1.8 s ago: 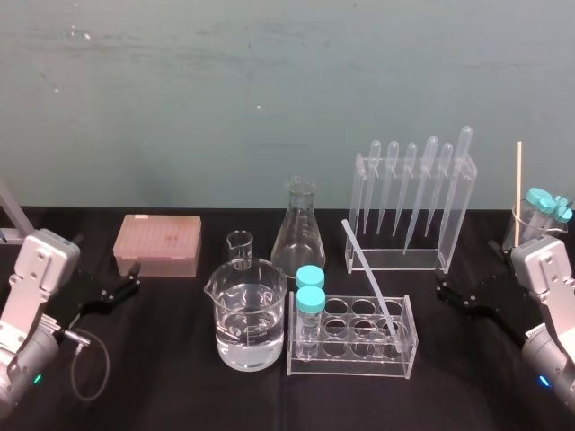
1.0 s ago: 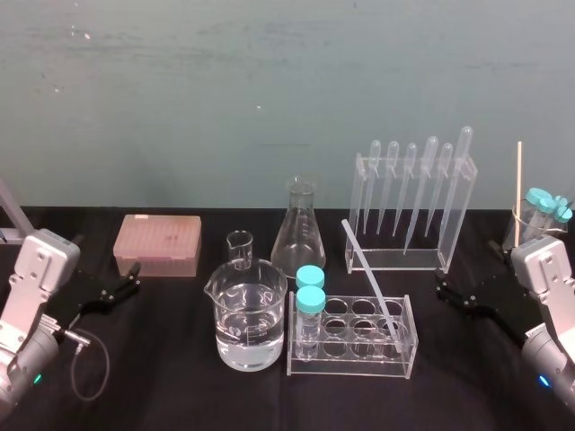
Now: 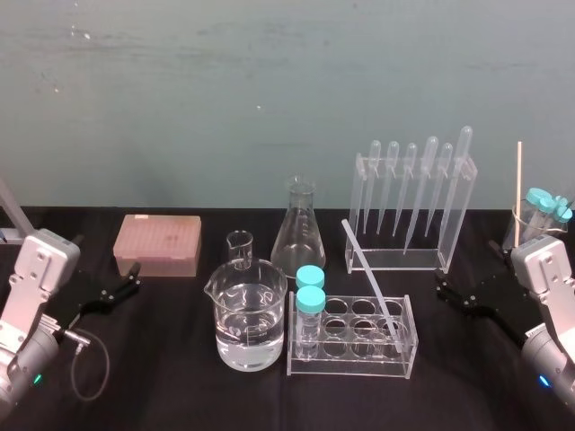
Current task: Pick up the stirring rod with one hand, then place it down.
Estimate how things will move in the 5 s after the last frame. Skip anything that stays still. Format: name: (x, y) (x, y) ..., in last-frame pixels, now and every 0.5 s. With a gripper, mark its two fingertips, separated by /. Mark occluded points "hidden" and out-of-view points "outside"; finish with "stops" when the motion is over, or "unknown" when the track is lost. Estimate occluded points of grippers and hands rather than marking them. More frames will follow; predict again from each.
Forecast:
translucent white stirring rod: (374, 286) (374, 286) (374, 286) (374, 286) (374, 286) (374, 286) (374, 286) (375, 285) (380, 245) (399, 205) (423, 204)
robot's right gripper: (436, 269)/(485, 244) (432, 181)/(490, 155) (348, 200)/(394, 166) (322, 247)/(361, 218) (323, 255)/(361, 227) (327, 250)/(355, 230) (337, 245)/(348, 237) (343, 243)/(346, 240) (359, 194)/(363, 192) (384, 151)/(388, 149) (431, 148)/(436, 146)

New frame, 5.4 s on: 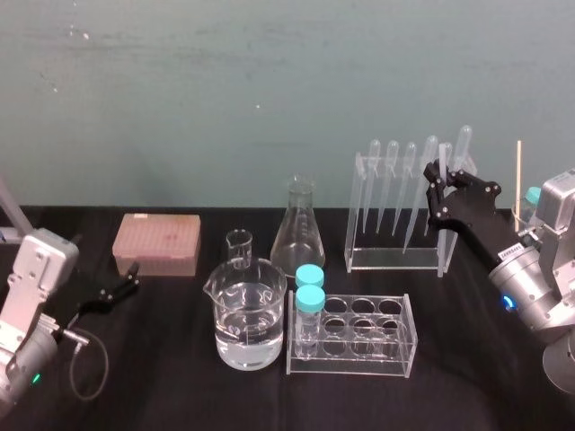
translucent white stirring rod: (442, 211) (443, 209) (443, 207) (443, 207) (443, 207) (444, 207) (444, 207) (444, 207) (441, 208) (426, 214) (411, 219)
robot's right gripper: (429, 164)/(434, 162) (430, 161)/(434, 159) (430, 160)/(435, 158) (430, 160)/(434, 158) (430, 160)/(435, 158) (430, 160)/(435, 158) (430, 160)/(435, 158) (430, 160)/(435, 158) (430, 160)/(434, 158) (426, 160)/(431, 158) (393, 172)/(397, 170)

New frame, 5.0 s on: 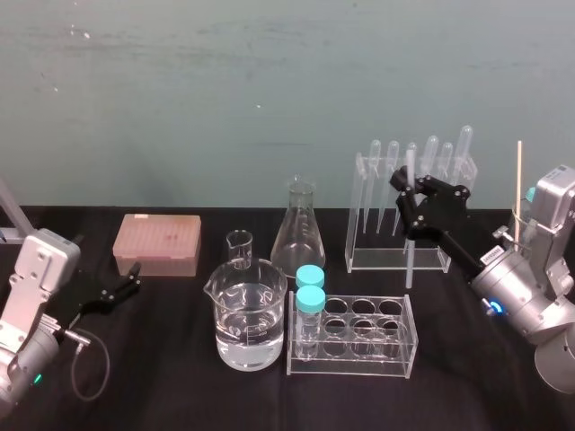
translucent white stirring rod: (411, 219) (392, 232) (383, 247) (377, 266) (376, 275) (374, 281) stops
robot's right gripper: (393, 172)/(397, 170) (370, 187)/(373, 184) (358, 202)/(361, 199) (350, 223)/(353, 220) (343, 234)/(347, 231) (342, 233)/(348, 228) (331, 238)/(353, 220) (328, 201)/(364, 174) (382, 168)/(427, 147) (405, 234)/(450, 216) (404, 234)/(449, 216)

